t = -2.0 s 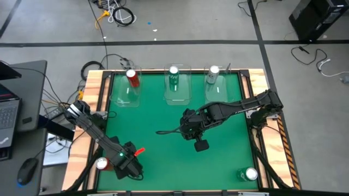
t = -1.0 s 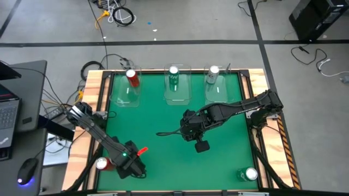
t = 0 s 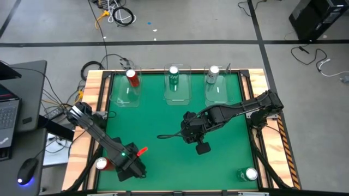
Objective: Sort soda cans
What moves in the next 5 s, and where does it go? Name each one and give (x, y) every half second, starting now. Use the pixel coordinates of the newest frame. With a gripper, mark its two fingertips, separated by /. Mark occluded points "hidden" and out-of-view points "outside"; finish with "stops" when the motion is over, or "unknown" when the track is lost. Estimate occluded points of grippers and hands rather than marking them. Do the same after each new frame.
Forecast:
robot's left gripper: (116, 157)/(118, 164) (118, 160)/(118, 160) (121, 156)/(121, 156) (119, 160)/(120, 163) (116, 164)/(116, 164) (115, 164)/(115, 164) (115, 162)/(115, 162) (117, 161)/(117, 161) stops
robot's right gripper: (189, 140)/(189, 139) (189, 140)/(189, 139) (189, 140)/(188, 139) (183, 141)/(182, 141) (168, 143)/(168, 142) (159, 145)/(159, 145) (138, 154)/(137, 151) (129, 160)/(127, 148) (127, 163)/(123, 149) stops

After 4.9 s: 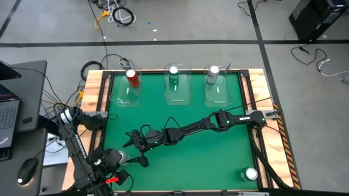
silver soda can: (122, 158) (122, 158) (122, 158) (122, 158) (122, 158) (123, 157) (125, 157) (126, 154) (128, 150) (140, 123) (154, 91)
robot's left gripper: (119, 160)/(119, 160) (119, 160)/(119, 160) (119, 160)/(119, 160) (117, 158)/(117, 158) (118, 158)/(118, 158) (121, 158)/(121, 158) (124, 157)/(124, 157) (122, 156)/(122, 156) (129, 156)/(129, 156) (132, 155)/(132, 155) (133, 155)/(133, 155)
robot's right gripper: (126, 163)/(123, 148) (126, 163)/(123, 148) (125, 165)/(122, 150) (123, 165)/(120, 150) (124, 164)/(121, 151) (123, 165)/(119, 151) (123, 166)/(120, 153) (125, 169)/(121, 157) (128, 161)/(124, 150) (129, 137)/(127, 125) (138, 105)/(138, 92)

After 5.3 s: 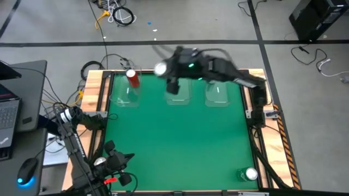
silver soda can: (162, 72) (184, 73) (206, 74) (216, 79) (216, 85) (212, 86) stops
robot's left gripper: (134, 154)/(134, 154) (137, 151)/(137, 151) (139, 149)/(139, 149) (141, 149)/(141, 149) (142, 147)/(142, 147) (145, 145)/(145, 145) (148, 143)/(148, 143) (156, 142)/(156, 142) (162, 142)/(162, 142) (177, 147)/(177, 147) (192, 151)/(192, 151)
robot's right gripper: (157, 78)/(160, 64) (191, 61)/(197, 49) (209, 68)/(217, 60) (210, 77)/(219, 72) (215, 83)/(223, 81) (208, 84)/(216, 81) (206, 83)/(214, 80) (206, 82)/(215, 78) (207, 81)/(216, 75) (192, 96)/(196, 88) (213, 123)/(213, 121)

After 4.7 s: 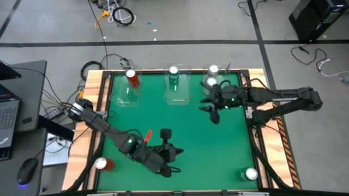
robot's left gripper: (183, 149)/(183, 149) (197, 147)/(197, 147) (202, 145)/(202, 145) (203, 143)/(203, 143) (203, 143)/(203, 143) (203, 143)/(203, 143) (202, 143)/(202, 143) (202, 143)/(202, 143) (197, 137)/(197, 137) (183, 128)/(183, 128) (174, 119)/(174, 119)
robot's right gripper: (198, 108)/(199, 101) (224, 131)/(224, 131) (242, 154)/(242, 152) (253, 176)/(254, 172) (255, 186)/(260, 172) (248, 180)/(254, 165) (248, 181)/(253, 166) (248, 181)/(251, 169) (240, 171)/(243, 159) (224, 149)/(226, 137) (205, 122)/(208, 110)

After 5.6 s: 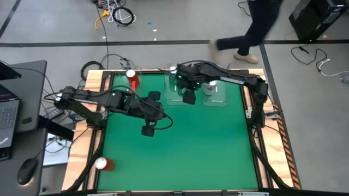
robot's left gripper: (165, 116)/(165, 116) (165, 118)/(165, 118) (165, 125)/(165, 125) (164, 126)/(164, 126) (163, 126)/(163, 126) (163, 127)/(163, 127) (163, 127)/(163, 127) (165, 127)/(165, 127) (159, 129)/(159, 129) (147, 136)/(147, 137) (123, 147)/(123, 147)
robot's right gripper: (187, 96)/(189, 86) (185, 94)/(187, 85) (186, 97)/(187, 88) (184, 96)/(185, 87) (183, 94)/(185, 85) (181, 95)/(182, 86) (180, 97)/(181, 86) (180, 96)/(180, 84) (176, 89)/(176, 78) (177, 95)/(177, 89) (167, 128)/(167, 128)

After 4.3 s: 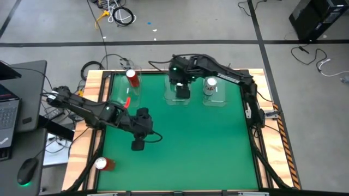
red soda can: (105, 164) (105, 164) (105, 164) (105, 164) (105, 164) (105, 164) (111, 162) (118, 159) (121, 154) (124, 149) (124, 147)
robot's left gripper: (154, 133)/(154, 133) (134, 143)/(134, 144) (110, 156)/(110, 156) (105, 167)/(110, 172) (102, 168)/(107, 174) (102, 166)/(106, 170) (104, 167)/(104, 167) (109, 162)/(109, 163) (120, 162)/(120, 162) (127, 165)/(128, 166) (124, 165)/(126, 167)
robot's right gripper: (177, 88)/(178, 78) (170, 116)/(170, 115) (166, 138)/(166, 138) (167, 145)/(167, 144) (169, 149)/(168, 148) stops

